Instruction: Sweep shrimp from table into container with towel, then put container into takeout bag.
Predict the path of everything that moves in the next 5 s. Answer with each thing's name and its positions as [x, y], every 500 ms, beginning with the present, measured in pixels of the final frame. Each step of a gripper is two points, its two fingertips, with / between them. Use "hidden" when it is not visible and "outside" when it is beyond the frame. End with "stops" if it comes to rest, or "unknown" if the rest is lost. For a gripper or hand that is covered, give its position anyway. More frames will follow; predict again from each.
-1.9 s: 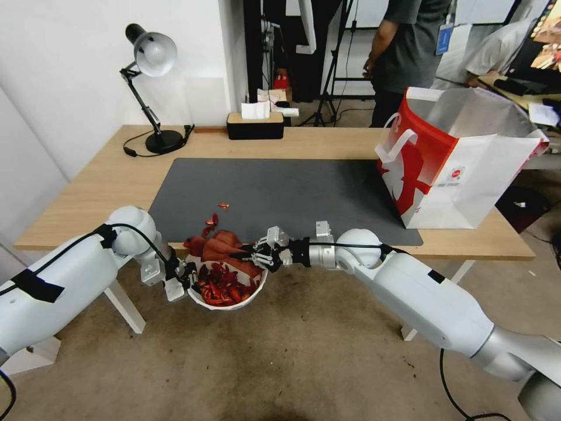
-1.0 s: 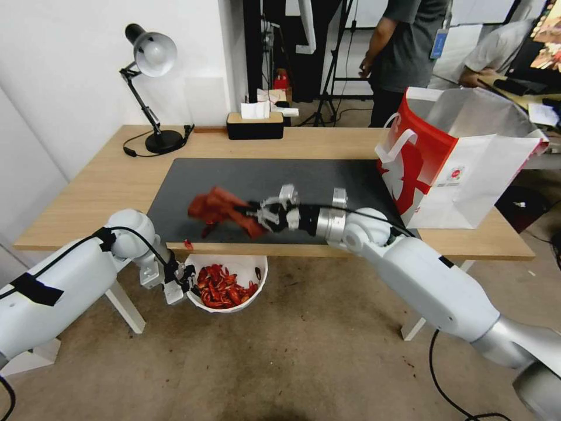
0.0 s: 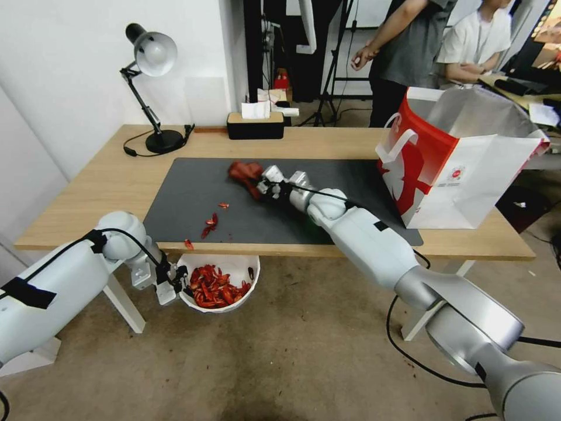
red towel: [247, 177] [212, 205] [201, 226] [199, 240] [228, 219] [284, 178] [302, 186] [320, 194] [330, 199] stops
white round container: [218, 277] [212, 275] [208, 275] [207, 275] [206, 279] [204, 285] [202, 287] [201, 290] [198, 292] [197, 295] [197, 298]
dark red shrimp: [210, 225] [207, 230] [200, 249] [200, 271] [197, 280] [194, 284] [193, 287] [191, 290] [189, 292] [187, 294] [187, 298]
small red shrimp piece: [224, 206] [216, 220] [208, 241] [208, 262] [210, 282] [208, 286] [207, 289] [205, 292] [203, 295] [202, 298] [203, 302]
small red shrimp piece: [188, 245] [188, 245] [187, 247] [185, 260] [184, 279] [183, 285] [181, 288] [180, 291] [177, 294] [175, 296] [175, 300]
robot's left gripper: [190, 294]/[190, 294] [184, 291]/[184, 291] [181, 291]/[181, 291] [180, 292]/[180, 292] [179, 296]/[179, 297] [177, 306]/[177, 306] [177, 308]/[177, 309] [175, 313]/[175, 314] [171, 314]/[171, 314] [172, 316]/[172, 316] [170, 322]/[169, 322]
robot's right gripper: [248, 181]/[247, 182] [220, 210]/[220, 211] [210, 230]/[209, 231] [213, 248]/[213, 249] [211, 207]/[210, 208] [322, 177]/[321, 177] [342, 186]/[330, 187] [347, 187]/[315, 191] [346, 178]/[309, 181] [388, 239]/[347, 238] [397, 274]/[355, 270]

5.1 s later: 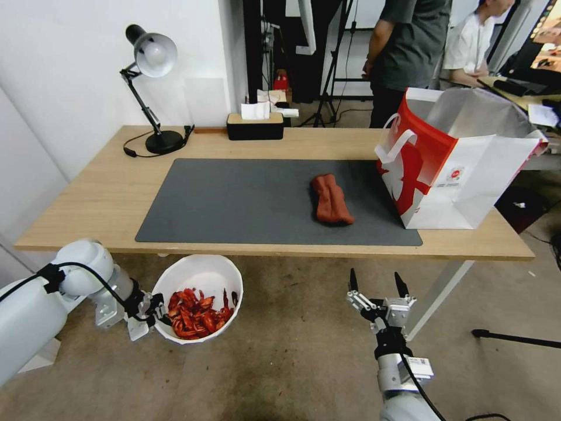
white round container: [197, 299] [200, 320] [204, 264] [207, 208] [227, 169] [277, 133] [342, 90] [400, 58] [434, 54] [459, 69] [465, 91]
dark red shrimp: [188, 299] [188, 316] [197, 267] [205, 219] [225, 184] [273, 150] [337, 110] [392, 82] [426, 81] [451, 96] [453, 109]
small red shrimp piece: [203, 303] [207, 324] [213, 272] [219, 220] [238, 185] [286, 152] [351, 111] [408, 82] [442, 81] [466, 97] [468, 110]
small red shrimp piece: [175, 301] [176, 318] [186, 270] [195, 222] [216, 188] [263, 153] [326, 113] [381, 83] [414, 83] [438, 97] [443, 109]
robot's left gripper: [169, 324]/[168, 324] [167, 341]/[167, 341] [181, 307]/[181, 307] [198, 239]/[198, 240] [219, 216]/[219, 216] [266, 178]/[265, 178] [336, 127]/[336, 128] [391, 112]/[391, 112] [417, 112]/[417, 112] [441, 114]/[441, 114] [435, 143]/[435, 143]
robot's right gripper: [394, 274]/[352, 270] [387, 275]/[345, 273] [385, 281]/[344, 280] [377, 287]/[336, 287] [376, 292]/[334, 292] [375, 294]/[334, 294] [374, 298]/[332, 298] [371, 304]/[329, 306] [370, 308]/[328, 310] [369, 309]/[327, 311] [370, 313]/[328, 315]

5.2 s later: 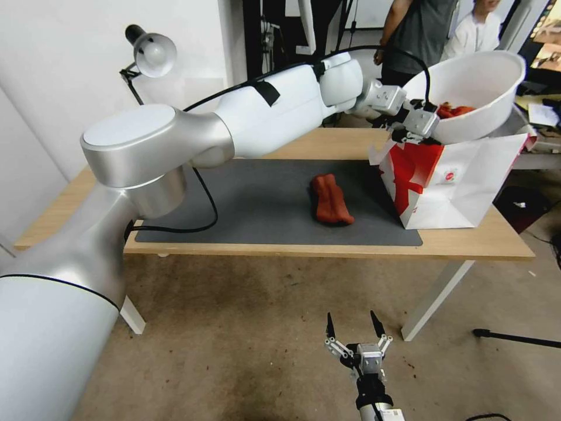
white round container: [464, 98] [451, 153] hidden hidden hidden hidden hidden hidden hidden hidden hidden
robot's left gripper: [442, 135]/[438, 142] [451, 112]/[434, 144] [411, 54]/[412, 101] [295, 87]/[327, 106] [268, 134]/[302, 143] [246, 171]/[280, 179] [204, 199]/[242, 205] [165, 246]/[208, 251] [173, 275]/[216, 280] [184, 277]/[225, 282] [184, 277]/[225, 282]
robot's right gripper: [370, 313]/[328, 315] [367, 311]/[326, 314] [365, 309]/[324, 312] [365, 304]/[324, 307] [366, 305]/[324, 308] [367, 303]/[326, 305] [368, 301]/[326, 305] [370, 296]/[328, 299] [371, 276]/[329, 281] stops

